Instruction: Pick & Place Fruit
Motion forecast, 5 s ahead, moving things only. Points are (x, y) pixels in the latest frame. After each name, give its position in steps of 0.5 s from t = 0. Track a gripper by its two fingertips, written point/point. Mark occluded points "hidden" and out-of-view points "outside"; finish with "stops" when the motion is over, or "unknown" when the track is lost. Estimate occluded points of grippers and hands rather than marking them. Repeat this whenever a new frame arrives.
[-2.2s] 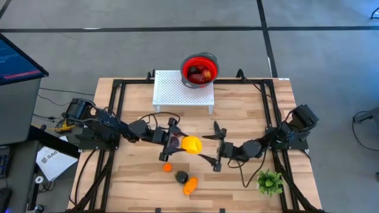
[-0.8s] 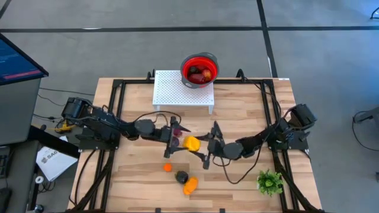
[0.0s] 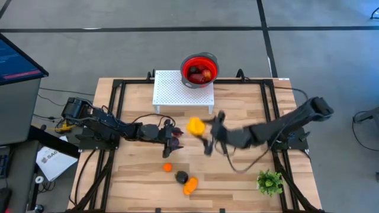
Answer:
yellow bell pepper: (195, 126) (196, 66) (198, 60) (200, 62) stops
robot's left gripper: (183, 134)/(184, 147) (184, 134)/(184, 146) (184, 133)/(184, 146) (185, 133)/(185, 145) (185, 134)/(184, 146) (184, 135)/(184, 147) (172, 133)/(174, 144) (170, 131)/(172, 136) (175, 130)/(176, 132) (176, 126)/(178, 136) (177, 126)/(179, 136)
robot's right gripper: (193, 133)/(198, 121) (193, 72)/(200, 63) (194, 64)/(201, 57) (194, 65)/(203, 56) (193, 61)/(202, 52) (187, 97)/(191, 84) (187, 139)/(190, 128) (182, 134)/(185, 125) (180, 137)/(182, 128) (180, 137)/(181, 129) (184, 137)/(186, 128)

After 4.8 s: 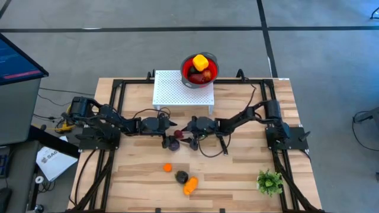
dark red pomegranate: (178, 134) (179, 134) (179, 134) (178, 136) (177, 137) (178, 132) (179, 124) (178, 124) (184, 130) (200, 141) (203, 114)
robot's left gripper: (177, 125)/(180, 136) (180, 129)/(182, 139) (184, 131)/(185, 138) (184, 134)/(183, 141) (184, 135)/(183, 140) (185, 129)/(185, 134) (185, 121)/(186, 126) (185, 119)/(186, 124) (185, 118)/(186, 125) (184, 122)/(185, 131) (182, 125)/(184, 134)
robot's right gripper: (180, 140)/(181, 131) (187, 138)/(190, 128) (194, 143)/(197, 133) (185, 139)/(188, 129) (181, 139)/(182, 129) (182, 139)/(186, 129) (178, 132)/(182, 122) (175, 130)/(180, 120) (177, 132)/(180, 126) (196, 144)/(198, 137) (202, 92)/(206, 86)

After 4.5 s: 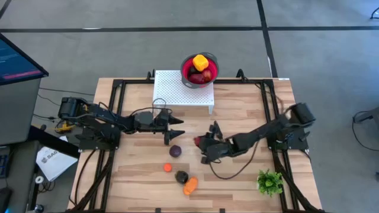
dark red pomegranate: (200, 141) (203, 114) (207, 86) (209, 71) (209, 73) stops
purple plum: (175, 151) (175, 151) (175, 151) (175, 151) (175, 151) (175, 151) (175, 151) (175, 151) (176, 151) (176, 150) (178, 124)
robot's left gripper: (184, 122)/(185, 131) (182, 125)/(184, 134) (182, 124)/(184, 134) (182, 124)/(184, 133) (182, 124)/(184, 133) (182, 124)/(184, 133) (182, 132)/(183, 143) (180, 146)/(177, 158) (179, 145)/(177, 157) (179, 146)/(178, 155) (181, 127)/(181, 137)
robot's right gripper: (196, 144)/(198, 137) (202, 92)/(206, 86) (205, 68)/(210, 63) (205, 72)/(211, 67) (204, 73)/(211, 67) (207, 73)/(213, 66) (198, 140)/(198, 130) (186, 151)/(188, 142) (184, 149)/(186, 139) (184, 150)/(186, 140) (187, 159)/(188, 148)

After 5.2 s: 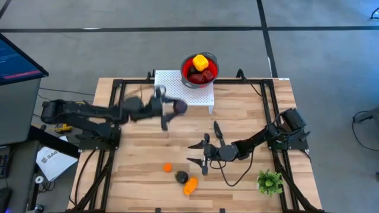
purple plum: (180, 107) (183, 94) (186, 80) (188, 70) stops
small round orange: (168, 167) (168, 167) (168, 167) (168, 167) (168, 167) (168, 167) (168, 167) (168, 167) (171, 160) (178, 122) (185, 77)
robot's left gripper: (181, 100)/(183, 110) (188, 64)/(192, 71) (188, 61)/(193, 69) (186, 59)/(193, 69) (183, 83)/(186, 94) (162, 144)/(160, 154) (164, 154)/(161, 167) (171, 163)/(167, 174) (172, 162)/(171, 167) (190, 100)/(191, 107) (190, 57)/(195, 63)
robot's right gripper: (187, 158)/(188, 148) (186, 148)/(188, 139) (185, 145)/(187, 135) (185, 146)/(187, 137) (186, 150)/(187, 141) (185, 149)/(187, 140) (184, 154)/(185, 145) (184, 156)/(186, 147) (184, 156)/(186, 146) (183, 143)/(185, 134) (183, 140)/(185, 131)

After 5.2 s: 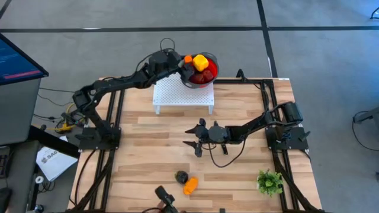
robot's left gripper: (186, 56)/(191, 62) (188, 58)/(192, 63) (187, 56)/(192, 63) (175, 115)/(173, 124) (165, 144)/(164, 153) (164, 152)/(162, 161) (165, 149)/(164, 159) stops
robot's right gripper: (183, 141)/(185, 132) (183, 141)/(184, 132) (183, 143)/(185, 134) (183, 146)/(184, 137) (185, 164)/(185, 155) (182, 171)/(183, 162) (177, 178)/(179, 166) (180, 181)/(182, 169) (185, 179)/(186, 168) (193, 163)/(193, 154) (188, 161)/(190, 152)

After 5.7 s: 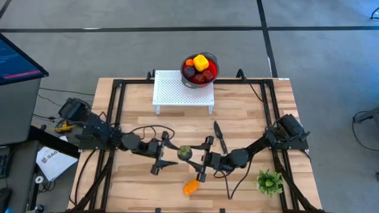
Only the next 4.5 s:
dark mangosteen with green top: (185, 153) (185, 153) (183, 153) (181, 155) (183, 155) (184, 154) (184, 153) (188, 152) (194, 150) (197, 125)
robot's left gripper: (182, 151)/(179, 163) (185, 152)/(182, 163) (185, 148)/(183, 160) (185, 147)/(183, 160) (185, 149)/(184, 160) (185, 148)/(184, 159) (185, 148)/(184, 159) (185, 148)/(184, 160) (186, 141)/(185, 157) (184, 142)/(184, 157)
robot's right gripper: (184, 158)/(187, 147) (183, 159)/(186, 147) (184, 159)/(187, 148) (179, 161)/(183, 150) (182, 163)/(186, 150) (188, 167)/(191, 151) (183, 161)/(187, 147) (182, 159)/(185, 148) (187, 156)/(190, 148) (190, 136)/(195, 130)

